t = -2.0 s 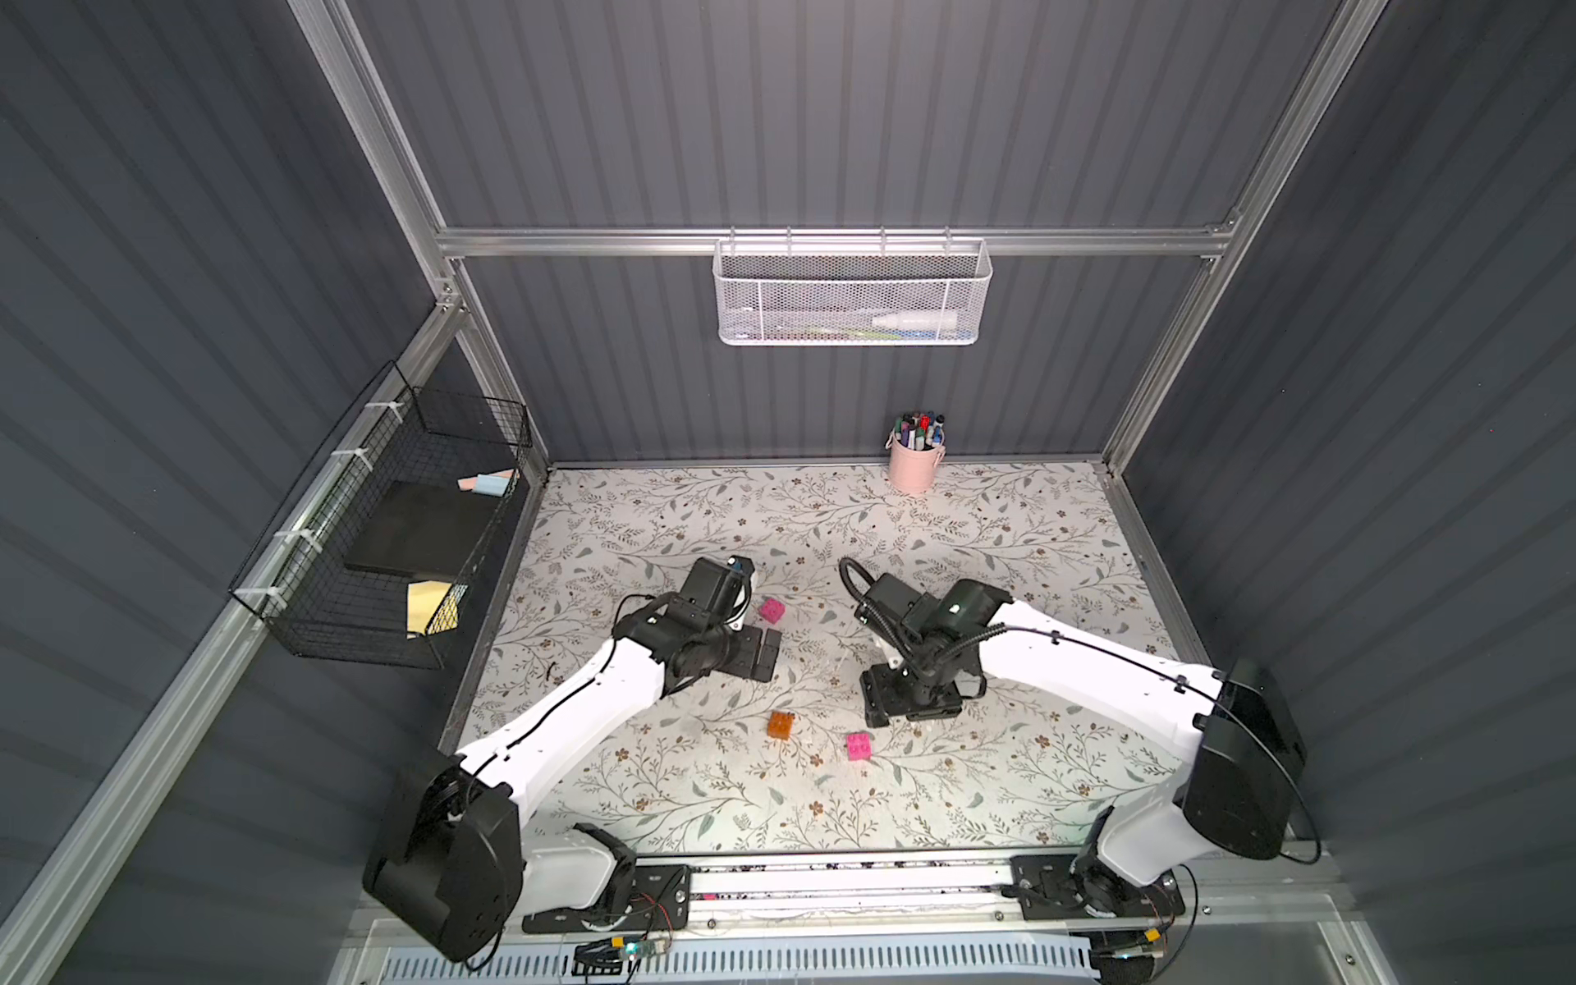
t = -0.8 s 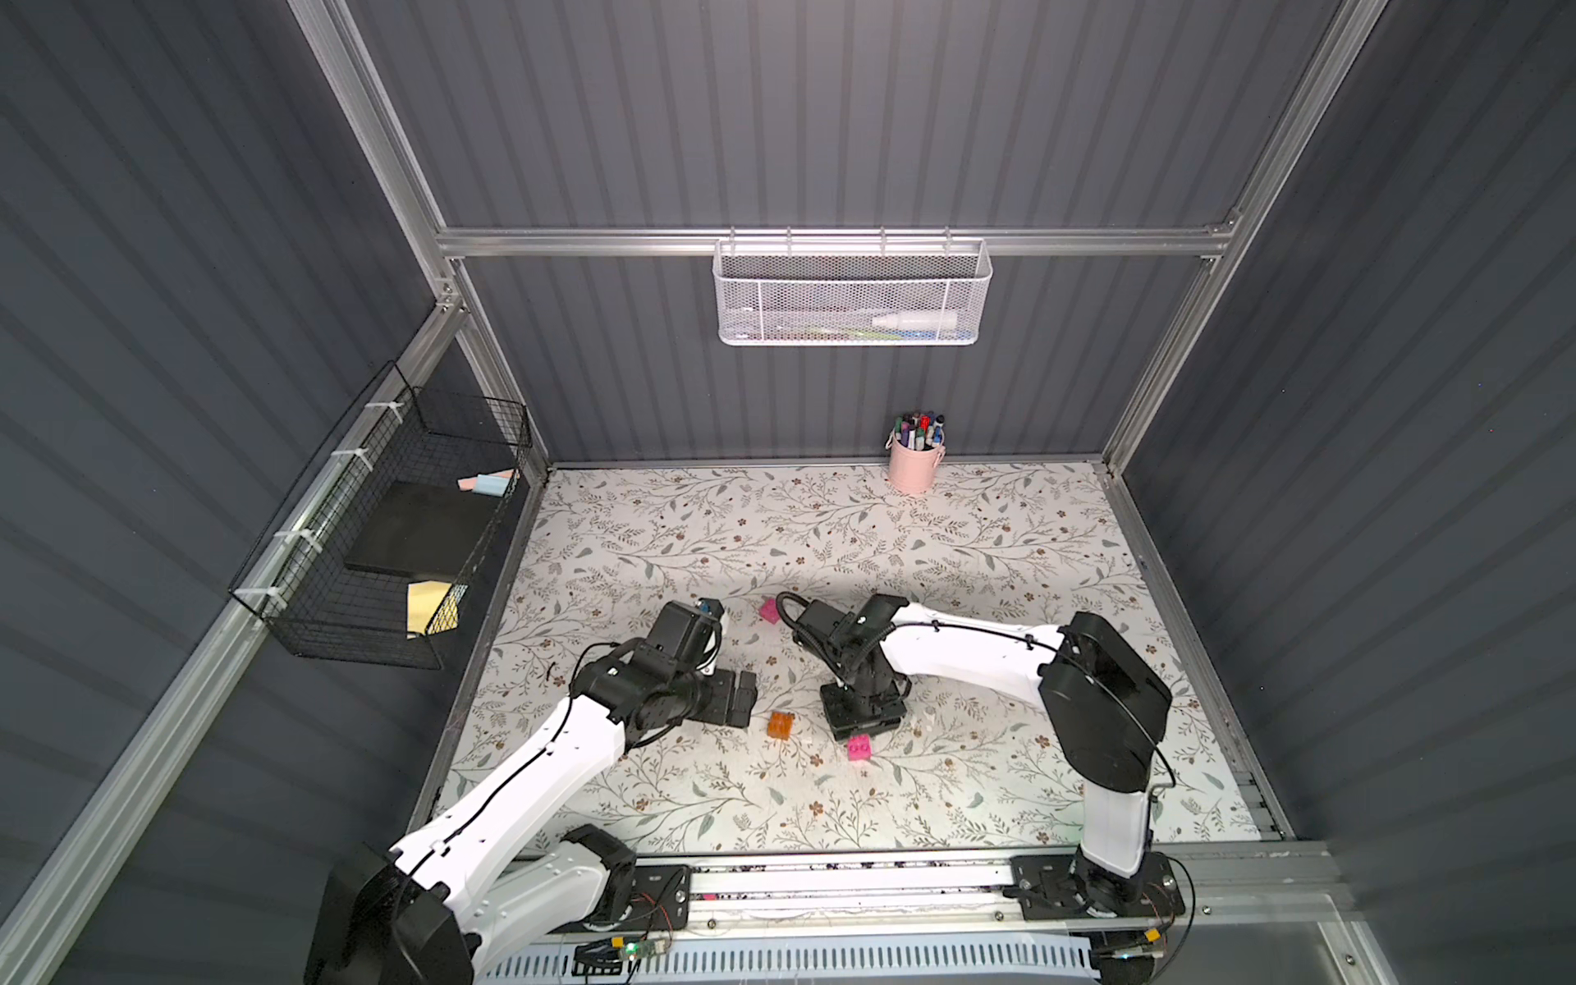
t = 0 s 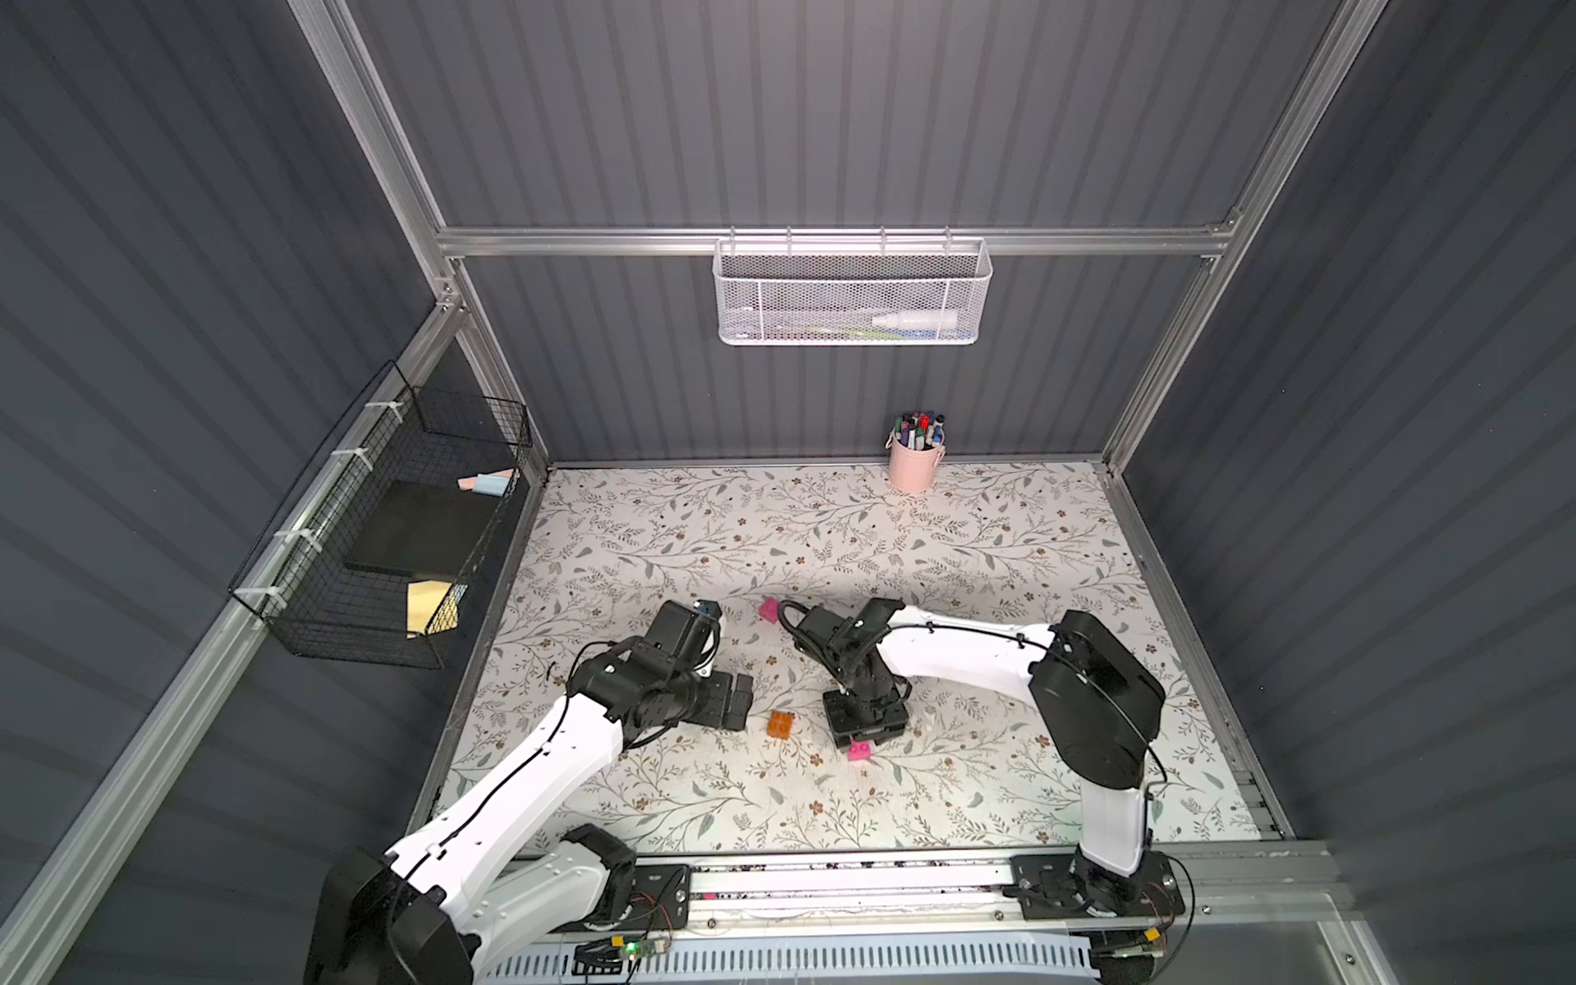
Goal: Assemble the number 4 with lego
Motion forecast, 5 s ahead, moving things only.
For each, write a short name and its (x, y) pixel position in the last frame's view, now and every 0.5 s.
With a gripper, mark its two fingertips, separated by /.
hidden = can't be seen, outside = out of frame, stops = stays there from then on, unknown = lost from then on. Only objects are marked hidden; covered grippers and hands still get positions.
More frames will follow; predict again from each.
pink lego brick: (857, 746) (857, 746) (858, 748) (861, 740) (880, 695) (948, 635) stops
robot's left gripper: (688, 691)/(750, 701) (689, 688)/(750, 699) (688, 687)/(749, 698) (687, 689)/(749, 699) (703, 672)/(763, 683) (757, 638)/(813, 657) (769, 639)/(822, 661) stops
robot's right gripper: (841, 750)/(873, 743) (839, 746)/(869, 740) (842, 749)/(868, 743) (846, 748)/(865, 744) (871, 685)/(891, 682) (935, 630)/(955, 627) (943, 618)/(961, 616) (942, 626)/(961, 624) stops

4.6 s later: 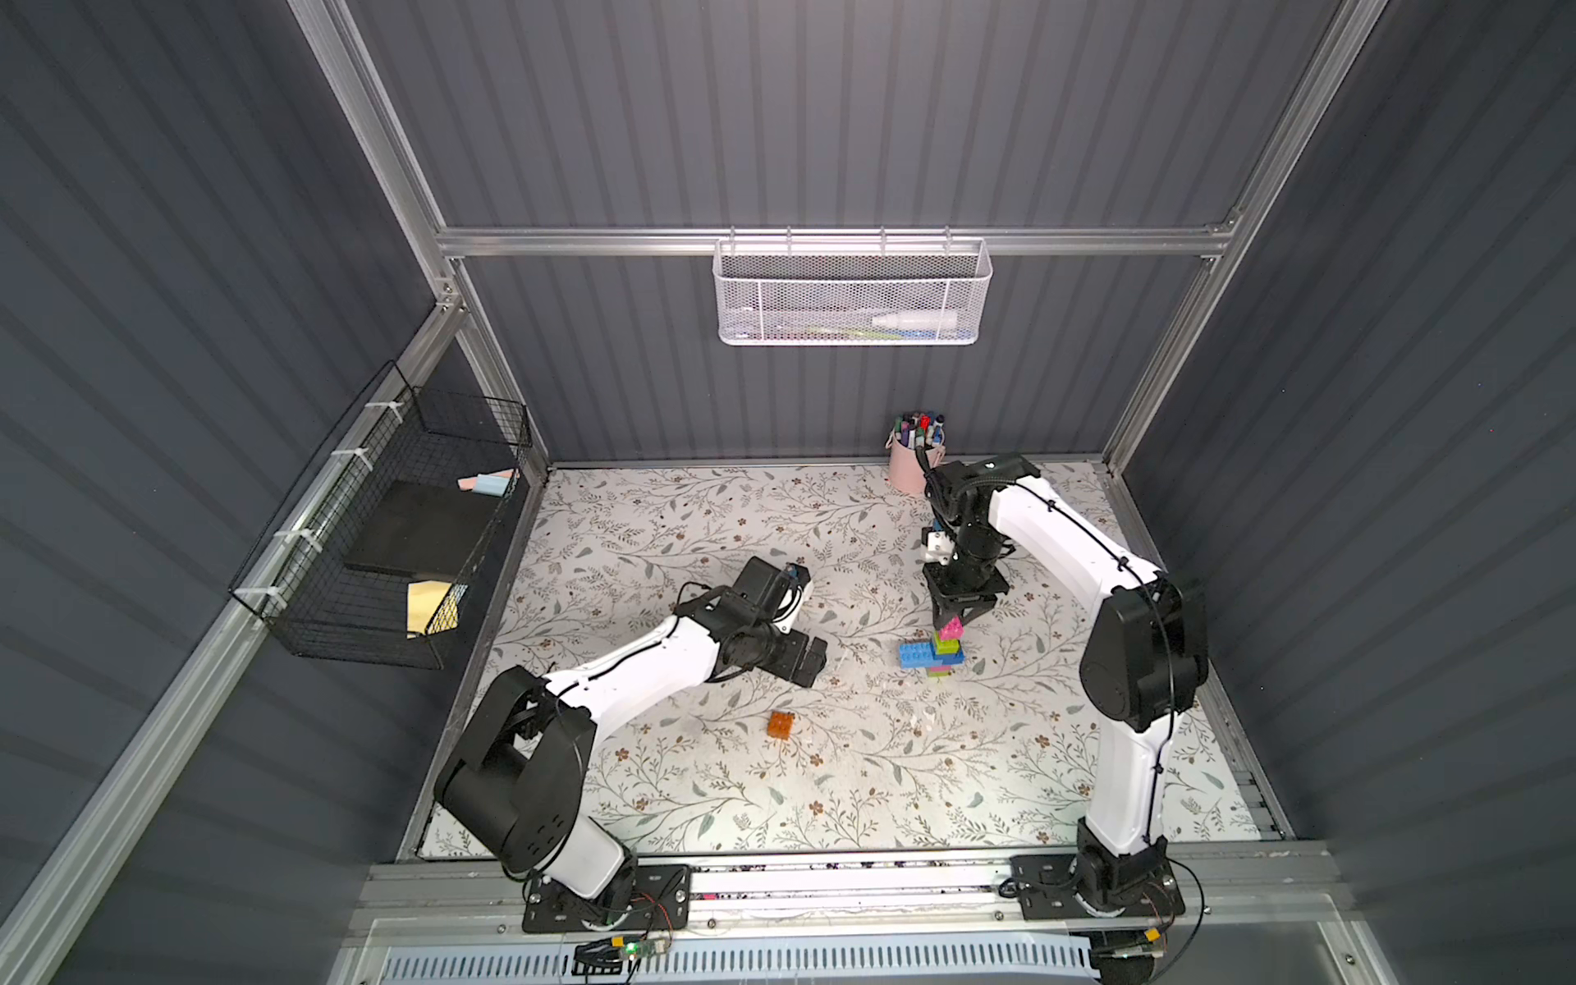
robot's left gripper: (772, 642)/(824, 664) (771, 643)/(824, 665) (771, 644)/(823, 666) (771, 644)/(823, 667) (771, 645)/(823, 667) (769, 645)/(821, 668) (767, 646)/(820, 668) (754, 627)/(808, 648) (764, 605)/(802, 629) (765, 603)/(796, 629) (758, 582)/(792, 607)
robot's right gripper: (937, 627)/(955, 625) (937, 633)/(955, 631) (937, 634)/(956, 631) (937, 637)/(956, 635) (936, 637)/(957, 636) (930, 648)/(960, 647) (919, 627)/(963, 628) (927, 595)/(977, 598) (948, 601)/(994, 614) stops

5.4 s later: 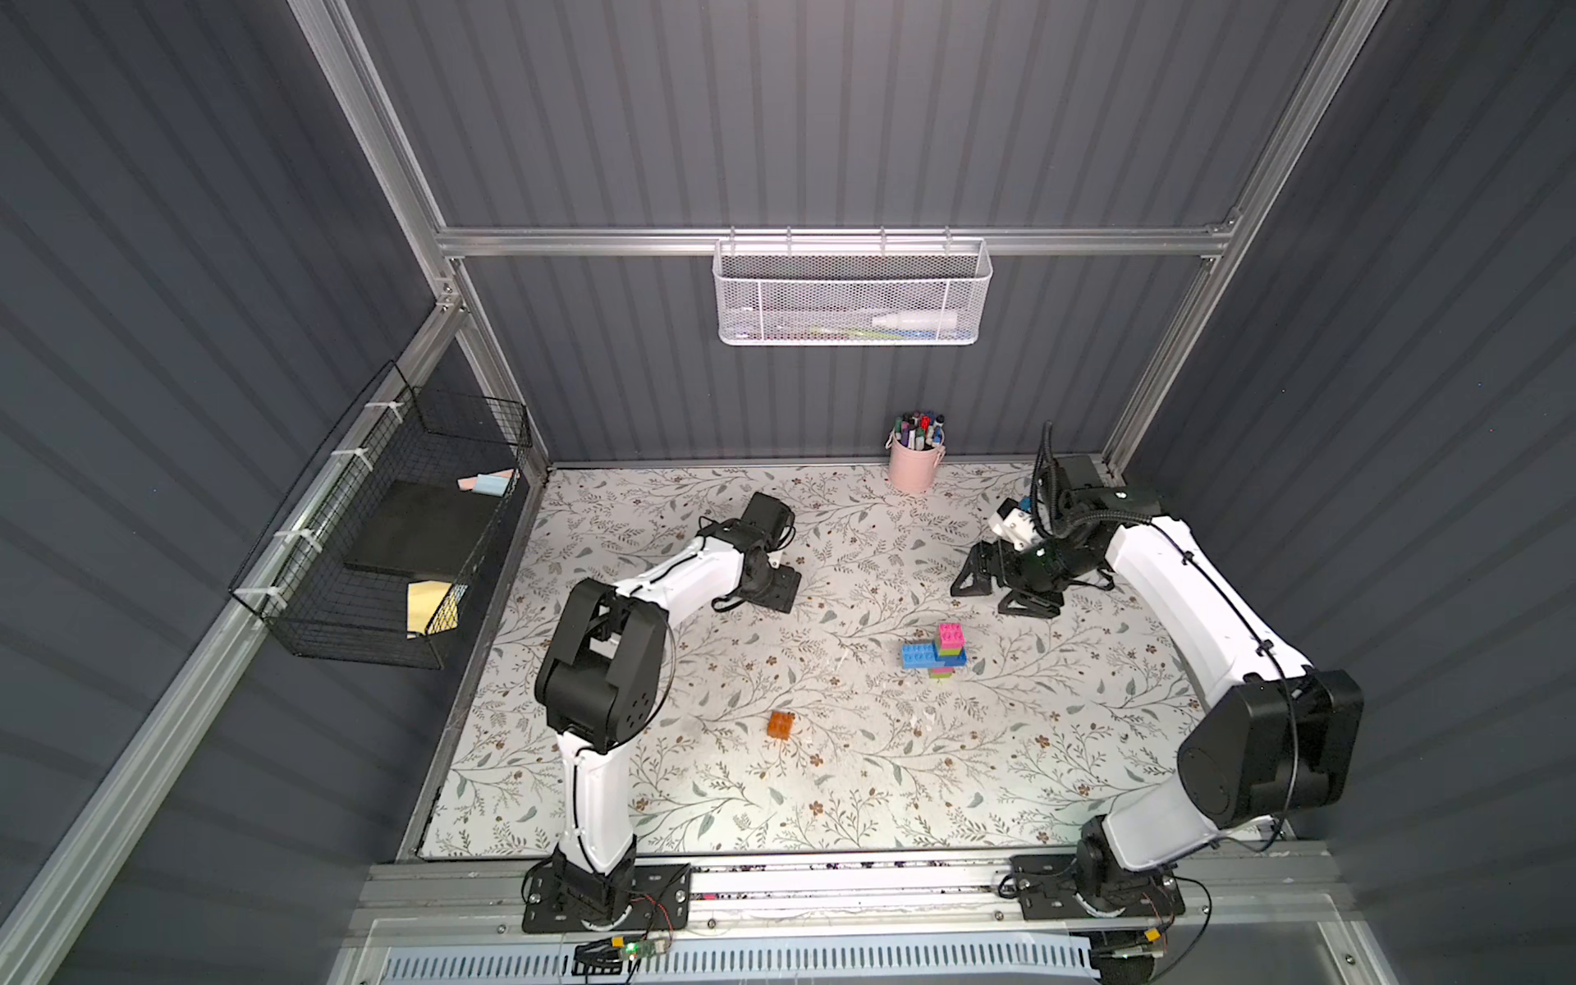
robot's left gripper: (750, 587)/(789, 598) (755, 586)/(791, 589) (757, 592)/(785, 592) (761, 597)/(785, 596) (764, 595)/(785, 594) (768, 600)/(782, 599) (777, 603)/(791, 602) (819, 612)/(833, 610) (862, 638)/(878, 635) (880, 639)/(895, 636) (894, 640)/(909, 638)
robot's right gripper: (952, 591)/(996, 609) (951, 591)/(996, 609) (953, 593)/(998, 611) (955, 594)/(999, 613) (956, 593)/(1001, 612) (957, 593)/(1002, 612) (956, 609)/(1000, 629) (965, 624)/(1006, 641) (963, 625)/(999, 640) (956, 625)/(979, 636) (953, 632)/(971, 641)

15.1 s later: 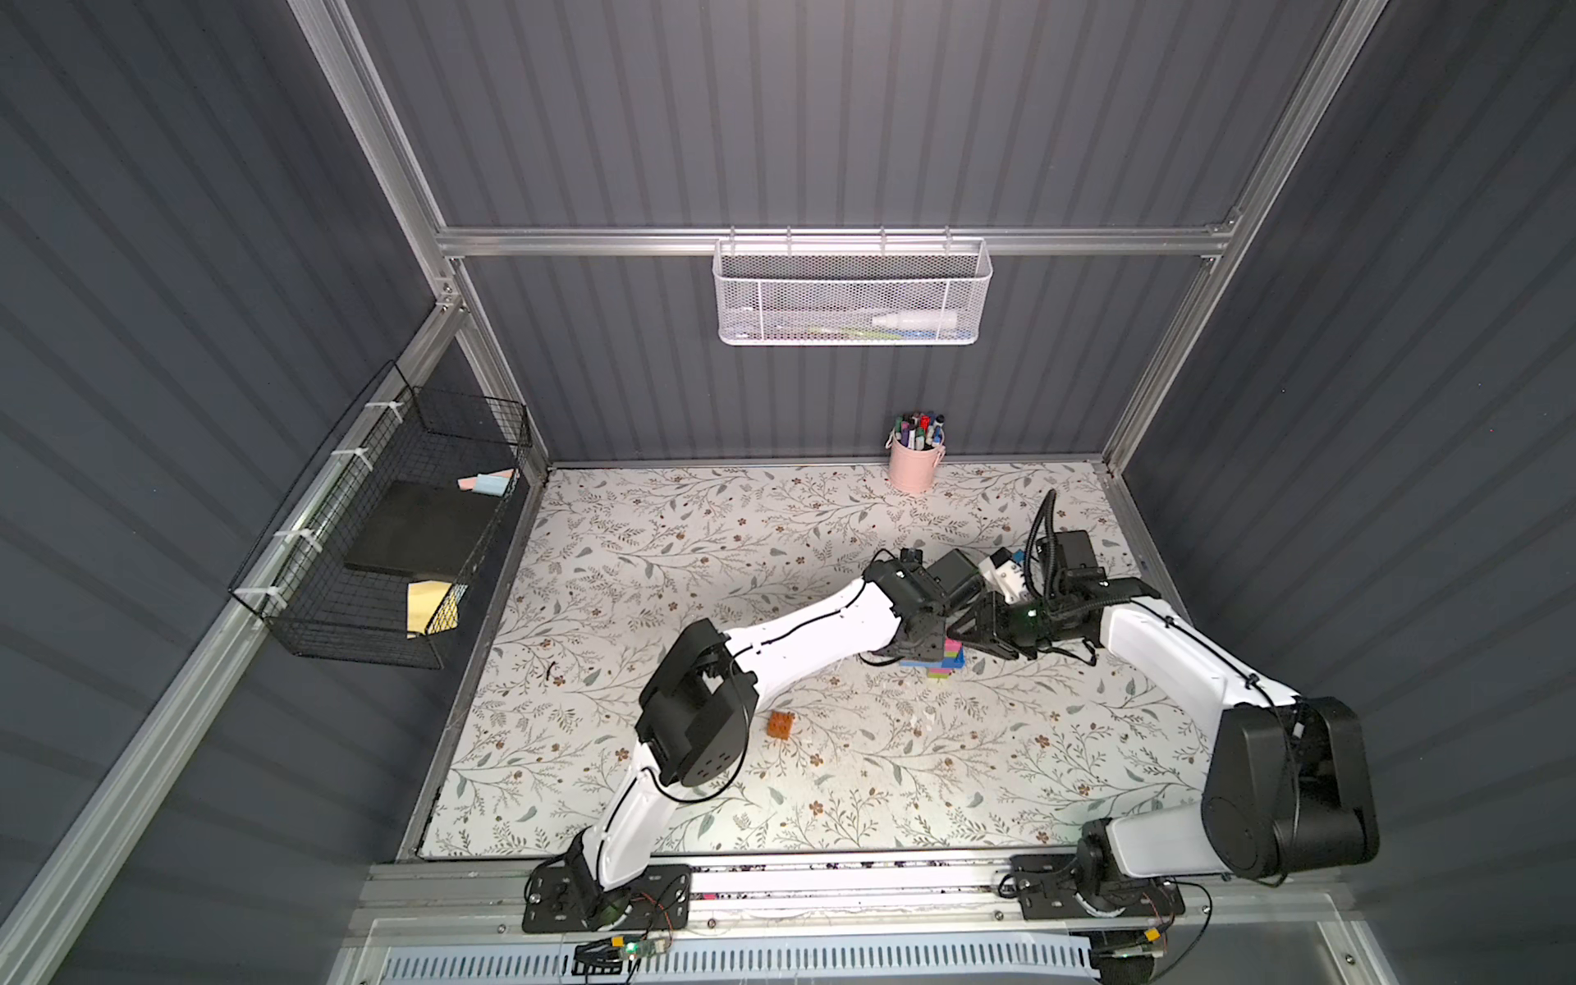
robot's left gripper: (890, 640)/(919, 643) (883, 637)/(908, 640) (887, 641)/(909, 643) (884, 642)/(913, 644) (863, 632)/(909, 639) (769, 689)/(827, 710) (739, 728)/(788, 737) (760, 727)/(800, 734) (764, 727)/(796, 733) stops

